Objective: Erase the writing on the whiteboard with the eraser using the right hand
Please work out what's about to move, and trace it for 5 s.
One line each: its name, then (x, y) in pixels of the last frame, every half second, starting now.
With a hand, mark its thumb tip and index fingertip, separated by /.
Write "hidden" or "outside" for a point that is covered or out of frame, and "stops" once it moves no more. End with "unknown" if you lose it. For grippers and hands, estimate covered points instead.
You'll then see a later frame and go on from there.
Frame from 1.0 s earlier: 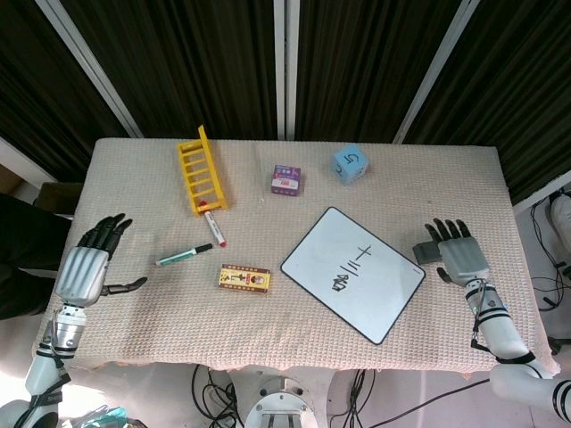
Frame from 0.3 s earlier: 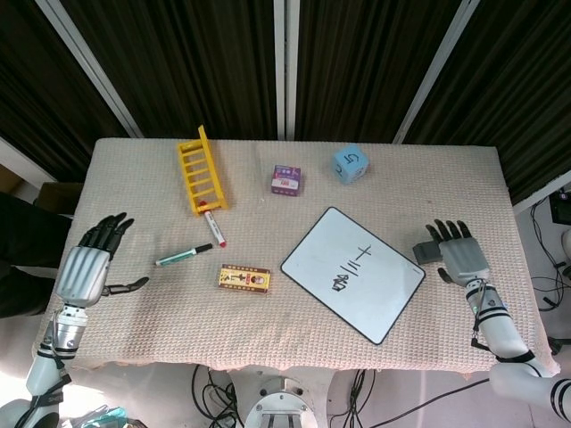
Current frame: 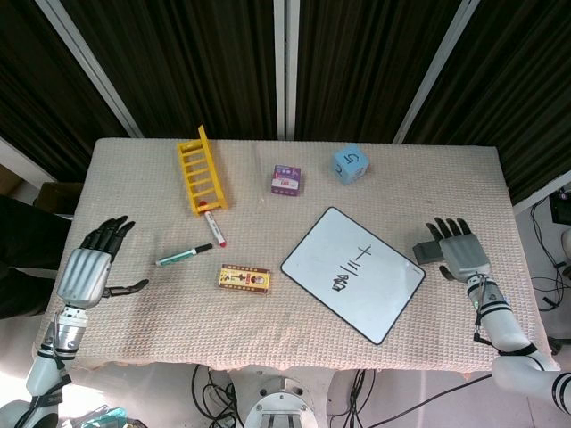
dark gray eraser: (429, 252) (429, 252) (429, 252) (425, 249) (393, 278) (369, 299) (349, 292) (329, 275) (330, 262) (348, 266) (362, 291)
left hand: (148, 281)/(135, 222) (146, 282)/(134, 223) (147, 282)/(135, 224) (144, 283)/(132, 225) (138, 286)/(125, 228) (135, 287)/(121, 230) (131, 287)/(116, 230) (126, 287)/(111, 230) (126, 288)/(112, 231) (132, 290)/(120, 233) (137, 293)/(127, 235)
right hand: (441, 267)/(426, 224) (438, 262)/(424, 220) (437, 262)/(426, 235) (433, 259)/(424, 235) (404, 286)/(390, 263) (381, 305)/(364, 285) (360, 299)/(342, 278) (340, 282)/(323, 260) (341, 269)/(325, 247) (359, 273)/(343, 251) (373, 298)/(357, 276)

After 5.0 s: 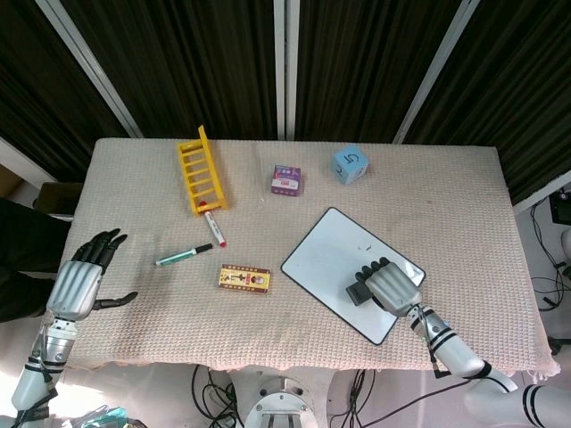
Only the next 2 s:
dark gray eraser: (362, 291) (364, 270) (347, 250) (337, 244) (378, 234)
left hand: (137, 293)/(127, 235) (133, 292)/(121, 235) (125, 290)/(112, 232) stops
right hand: (373, 298)/(357, 276) (375, 278)/(360, 255) (358, 259)/(342, 236) (348, 252)/(333, 229) (388, 244)/(375, 220)

